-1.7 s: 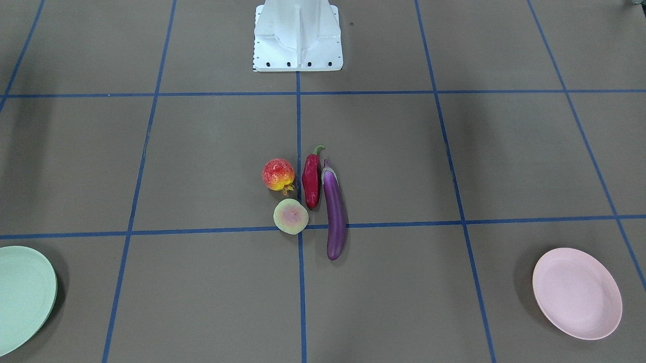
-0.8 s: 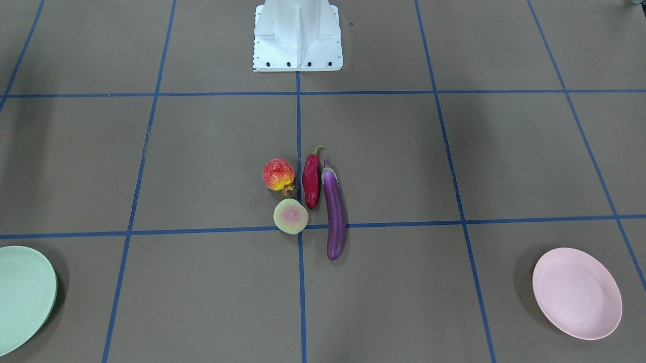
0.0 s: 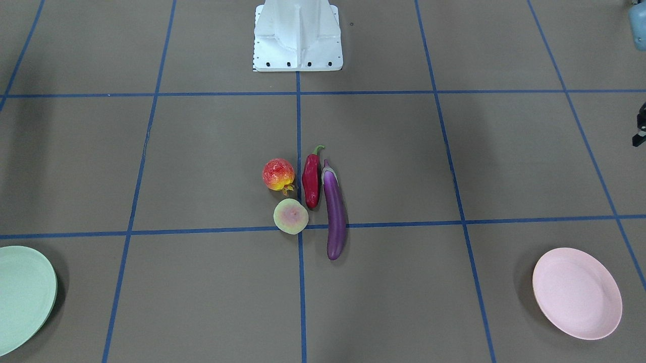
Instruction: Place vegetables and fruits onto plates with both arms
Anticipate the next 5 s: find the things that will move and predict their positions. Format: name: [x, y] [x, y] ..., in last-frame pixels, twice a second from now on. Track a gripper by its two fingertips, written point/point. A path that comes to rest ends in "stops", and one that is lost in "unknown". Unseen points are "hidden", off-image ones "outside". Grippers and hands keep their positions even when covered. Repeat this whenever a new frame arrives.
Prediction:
purple eggplant: [334, 211] [334, 211] [334, 211] [334, 211] [334, 211] [334, 211] [334, 211] [340, 216] [350, 224] [410, 245] [490, 265]
robot's left gripper: outside/[635, 144] [608, 164]/[561, 147] [487, 166]/[444, 158] [398, 195]/[358, 194] [368, 219]/[331, 220] [360, 223]/[325, 224] [353, 222]/[324, 222] [343, 217]/[322, 216] [354, 228]/[340, 229] [413, 246]/[397, 248] [495, 266]/[478, 268]
robot's right gripper: outside outside outside outside outside outside [12, 146]/outside [47, 137]/[4, 143] [84, 138]/[39, 147] [150, 139]/[105, 150] [221, 156]/[177, 162]

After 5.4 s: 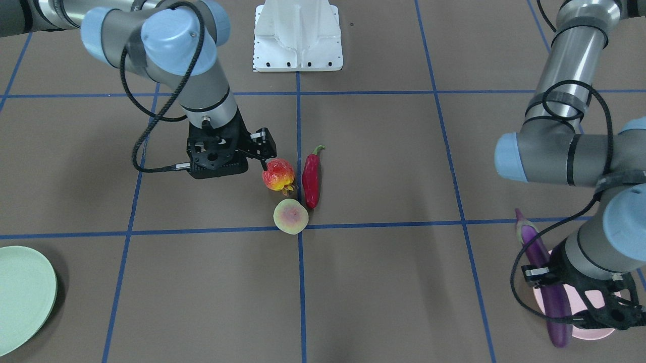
purple eggplant: [547, 281] [580, 290] [605, 296] [607, 297] [601, 298] [595, 299] [602, 299] stops
red-yellow pomegranate: [279, 175] [279, 175] [279, 175] [279, 175] [279, 175] [279, 175] [273, 173] [223, 180] [157, 203] [82, 235] [8, 266]
robot's left gripper: [552, 282]/[534, 283] [605, 295]/[586, 297] [617, 299]/[598, 300] [621, 299]/[600, 300] [634, 300]/[588, 301] [634, 301]/[584, 303] [598, 300]/[549, 299] [503, 254]/[459, 255] [414, 204]/[373, 206] [349, 176]/[310, 176] [329, 174]/[293, 173]
robot's right gripper: [264, 168]/[221, 174] [292, 177]/[253, 183] [293, 180]/[255, 186] [293, 180]/[257, 185] [298, 176]/[262, 181] [298, 174]/[265, 178] [290, 172]/[259, 174] [251, 174]/[214, 174] [159, 194]/[115, 199] [66, 221]/[16, 230] [17, 260]/outside

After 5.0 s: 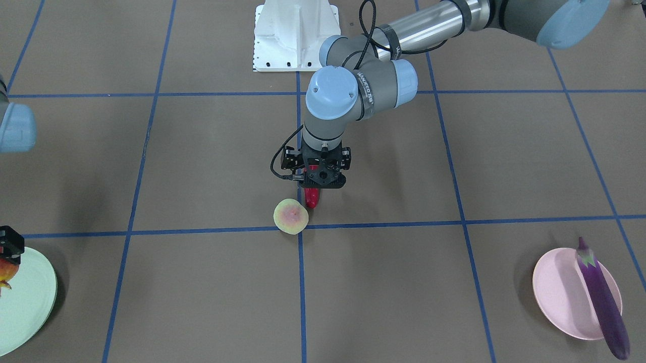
red chili pepper: [312, 179] [316, 181] [320, 183] [324, 184] [383, 213] [443, 243] [498, 269] [543, 287] [587, 306] [585, 305] [578, 300]
robot's left gripper: [329, 175]/[293, 174] [324, 177]/[292, 176] [312, 176]/[300, 176] [323, 180]/[311, 181] [352, 186]/[338, 187] [421, 218]/[406, 219] [513, 260]/[495, 260] [562, 286]/[545, 286] [591, 297]/[574, 297] [592, 298]/[563, 298] [604, 301]/[554, 298]
robot's right gripper: [15, 260]/outside outside outside [2, 264]/outside [19, 260]/outside [36, 258]/outside [83, 242]/[36, 254] [152, 214]/[109, 223] [215, 195]/[174, 201] [245, 183]/[205, 188] [277, 178]/[239, 183]

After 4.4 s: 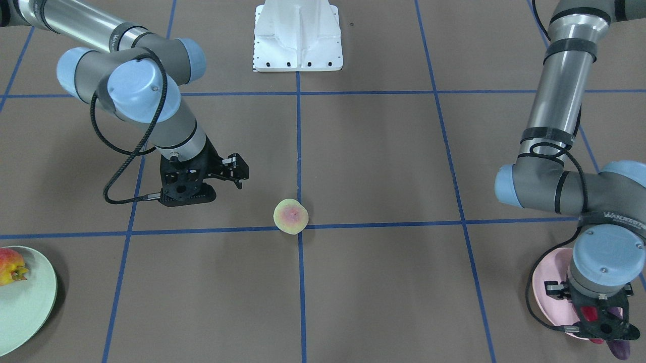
red chili pepper: [587, 307] [580, 302] [573, 297] stops
pale green-pink peach: [291, 216] [291, 216] [291, 216] [291, 216] [291, 216] [291, 216] [289, 218] [265, 229] [186, 261] [115, 286] [51, 307]
robot's left gripper: [590, 298]/[570, 298] [602, 300]/[553, 297] [608, 303]/[558, 300] [610, 304]/[560, 301] [611, 303]/[560, 300] [611, 302]/[560, 299] [604, 303]/[553, 300] [585, 265]/[537, 258] [590, 215]/[543, 208] [607, 209]/[559, 203] [610, 209]/[563, 204]
robot's right gripper: [239, 187]/[199, 192] [265, 177]/[226, 182] [299, 189]/[262, 193] [306, 203]/[268, 207] [308, 212]/[271, 217] [306, 215]/[270, 220] [312, 216]/[280, 221] [294, 222]/[257, 226] [222, 251]/[180, 258] [104, 295]/[56, 305] [24, 333]/outside

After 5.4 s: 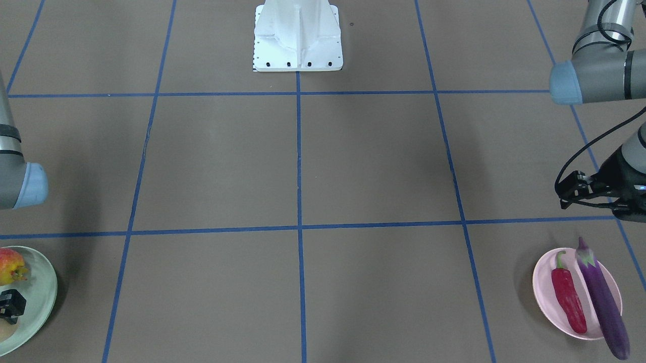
robot's left gripper: [610, 211]/[563, 206] [611, 212]/[563, 207] [613, 211]/[566, 206] outside/[599, 202] outside/[638, 187] outside outside outside outside stops
robot's right gripper: [12, 321]/outside [15, 313]/outside outside outside outside outside outside outside outside outside outside

